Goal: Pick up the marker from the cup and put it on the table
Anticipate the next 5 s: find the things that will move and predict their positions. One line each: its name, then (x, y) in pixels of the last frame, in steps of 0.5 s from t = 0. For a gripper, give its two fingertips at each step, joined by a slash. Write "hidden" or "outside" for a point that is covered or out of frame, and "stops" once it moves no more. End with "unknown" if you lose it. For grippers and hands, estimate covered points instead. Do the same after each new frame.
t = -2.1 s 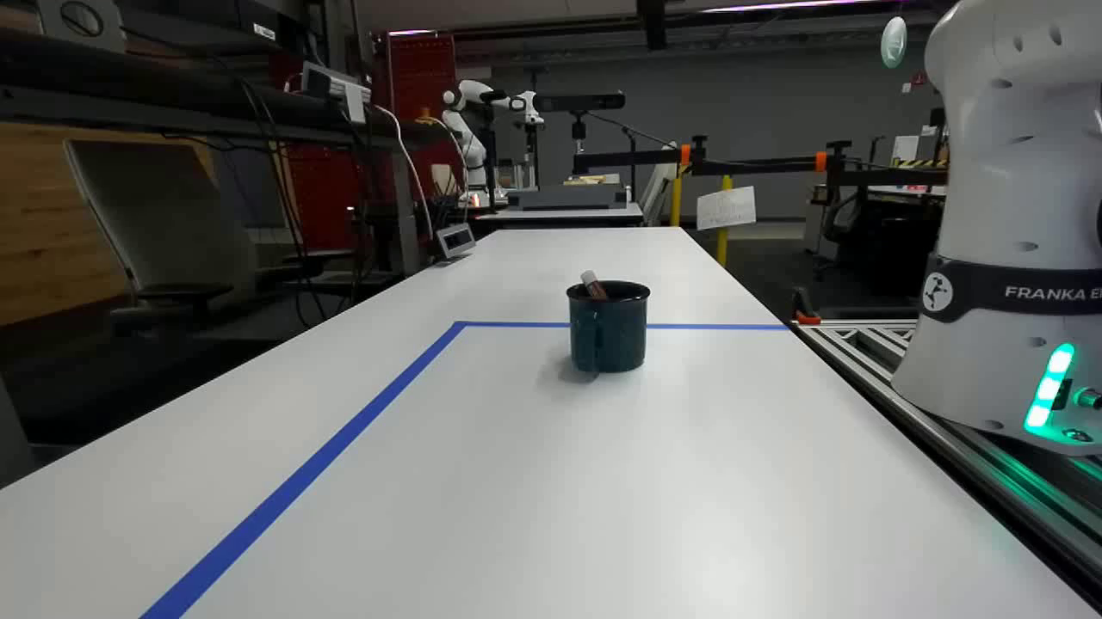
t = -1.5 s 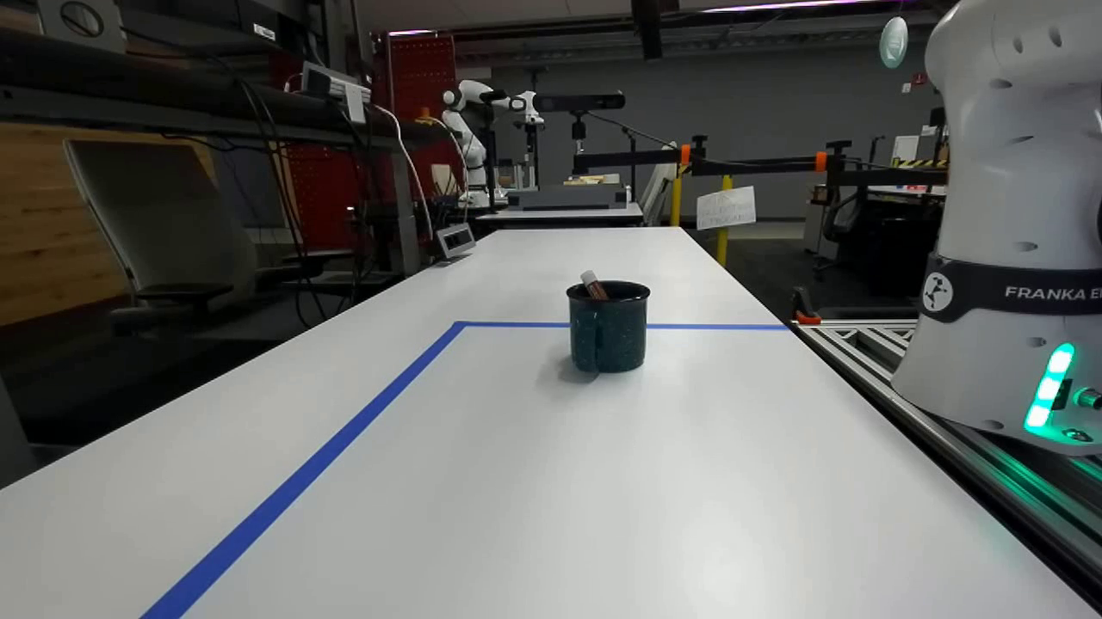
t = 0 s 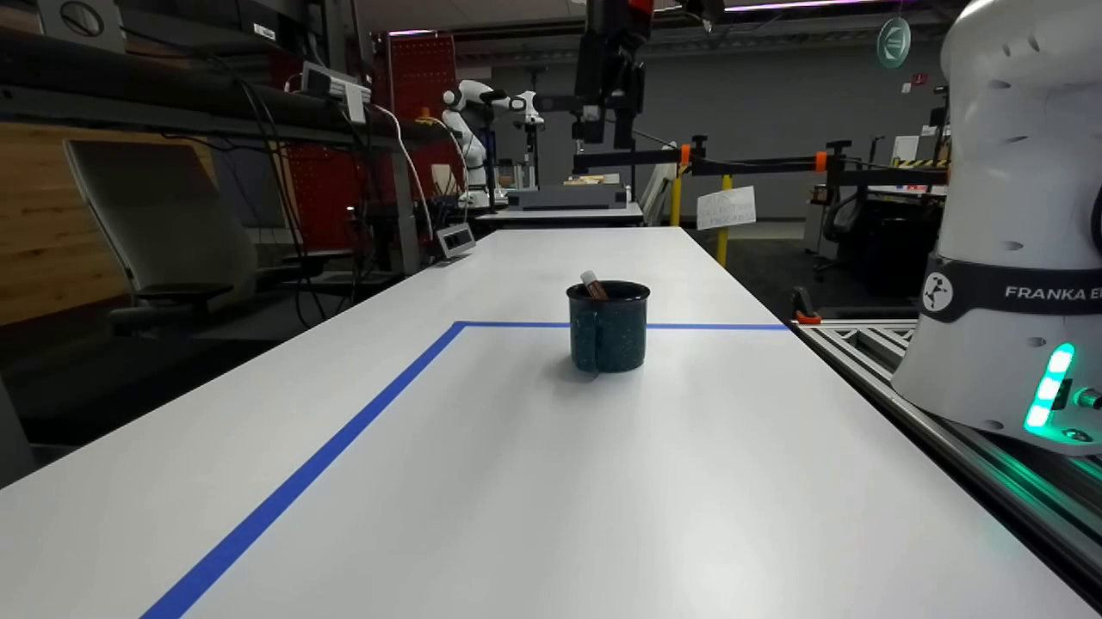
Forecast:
gripper: (621, 149)/(595, 145) (640, 167)/(598, 169) (639, 189)/(587, 193) (626, 212)/(571, 219) (625, 228)/(570, 238) (615, 246)/(571, 254) (610, 260)/(567, 269) (609, 276)/(574, 284) (607, 281)/(576, 288) (604, 283)/(573, 289) (591, 287)/(576, 290)

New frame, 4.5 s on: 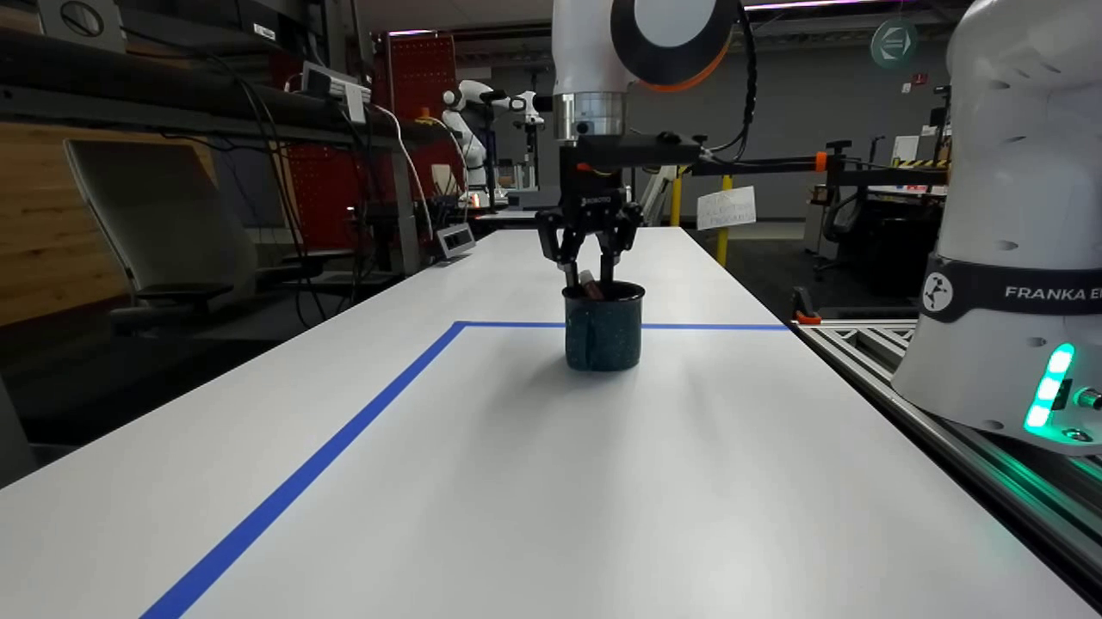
marker with red cap: (604, 311) (603, 311) (602, 311) (601, 311) (603, 311) (603, 311) (603, 311) (603, 311) (603, 311) (602, 304) (602, 289)
gripper: (605, 282)/(573, 289) (592, 287)/(576, 290) (591, 287)/(576, 290) (601, 276)/(586, 278) (615, 248)/(601, 250) (628, 237)/(583, 243) (613, 240)/(577, 246) (608, 252)/(578, 257) (606, 262)/(580, 267) (603, 273)/(579, 278) (593, 279)/(579, 281)

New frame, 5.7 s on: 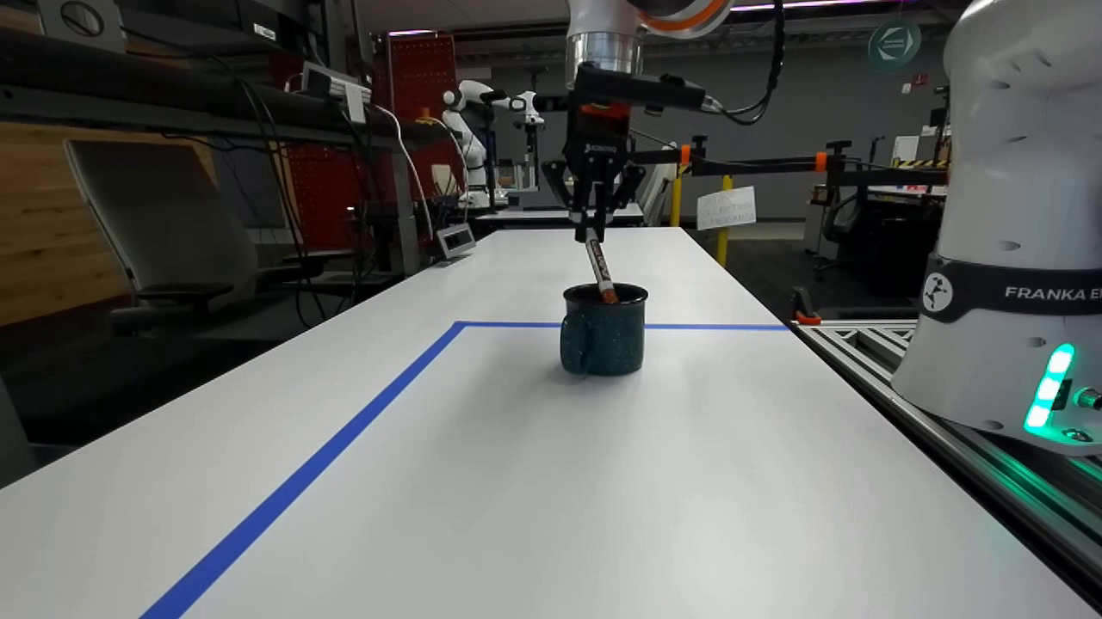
marker with red cap: (601, 268) (594, 226) (570, 227) (547, 274) (539, 307) (543, 332) (553, 336) stops
gripper: (596, 242)/(582, 242) (598, 206)/(584, 203) (579, 220)/(565, 216) (556, 254)/(542, 250) (547, 287)/(534, 284) (547, 311)/(534, 310) (540, 311)/(529, 312) (530, 317)/(519, 320) (531, 322)/(514, 327) (550, 273)/(505, 281) (560, 200)/(516, 201)

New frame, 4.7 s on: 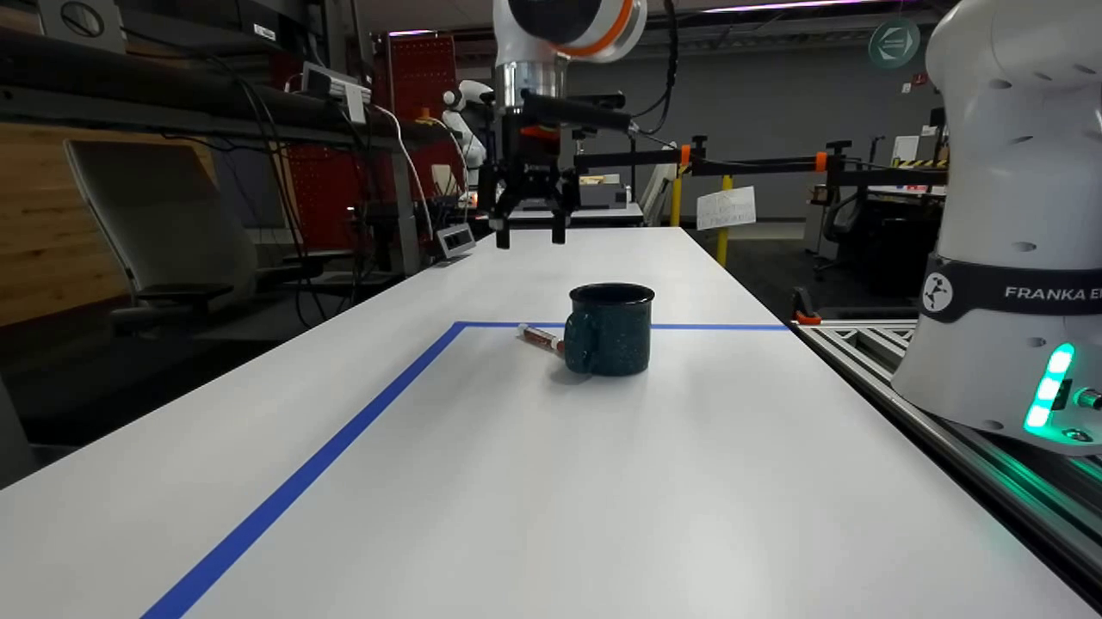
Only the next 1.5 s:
gripper: (557, 242)/(507, 248) (561, 192)/(522, 194) (563, 186)/(536, 192) (564, 187)/(538, 193)

